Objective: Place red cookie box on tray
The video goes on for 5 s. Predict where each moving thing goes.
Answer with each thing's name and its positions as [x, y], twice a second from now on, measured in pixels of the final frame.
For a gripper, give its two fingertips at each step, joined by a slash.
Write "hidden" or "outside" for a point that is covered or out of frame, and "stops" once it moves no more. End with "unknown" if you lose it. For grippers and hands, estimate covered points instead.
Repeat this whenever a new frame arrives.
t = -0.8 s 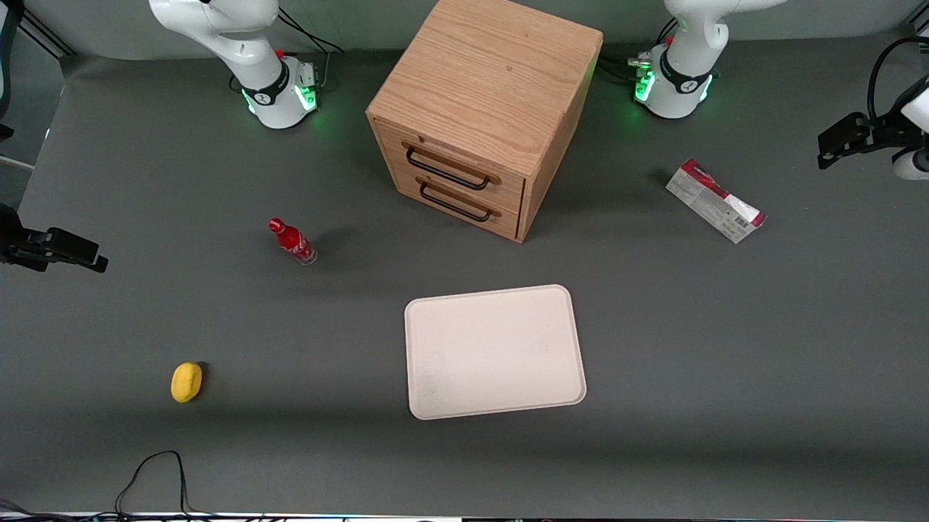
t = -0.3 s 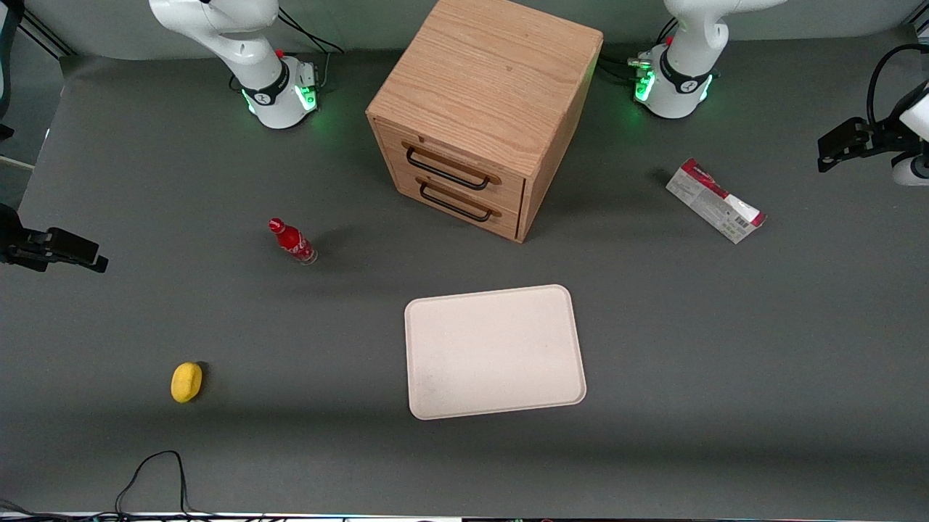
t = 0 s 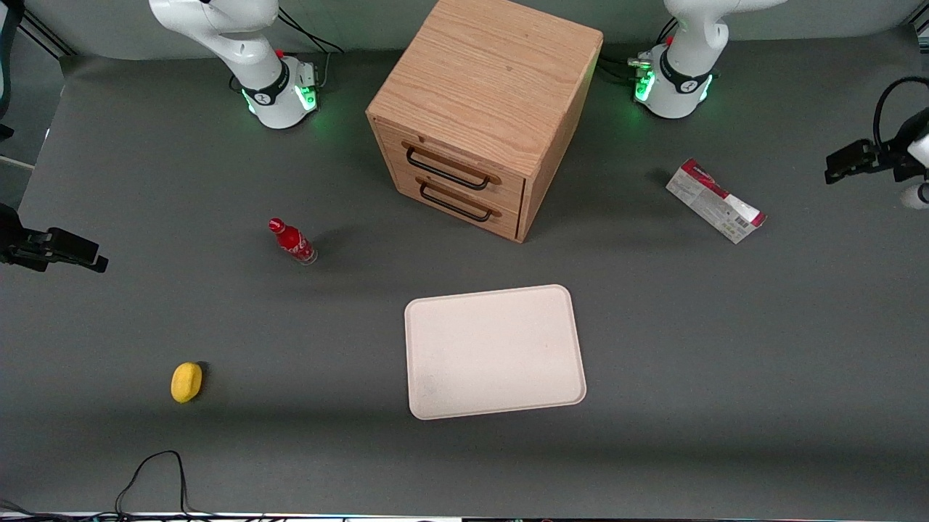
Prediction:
red cookie box: [716, 202] [716, 202] [716, 202] [716, 202] [716, 202] [716, 202] [716, 202] [713, 204] [734, 237] [694, 264] [611, 313]
gripper: [828, 178]/[893, 175] [802, 206]/[848, 183] [777, 219]/[807, 188] [753, 225]/[774, 195] [731, 222]/[746, 191] [701, 217]/[716, 187] [697, 206]/[707, 189] [700, 201]/[702, 198] [722, 233]/[724, 231] [682, 250]/[685, 249] [594, 305]/[598, 304]

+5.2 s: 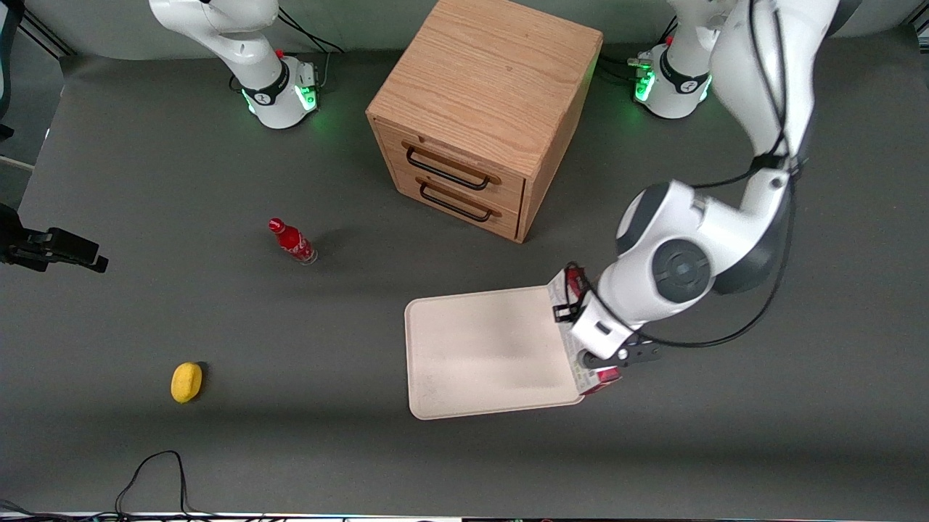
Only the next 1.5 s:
red cookie box: [584, 331] [568, 334] [560, 335] [560, 335]
gripper: [574, 318]/[578, 318] [560, 325]/[565, 324] [548, 338]/[581, 333] [671, 326]/[726, 319]

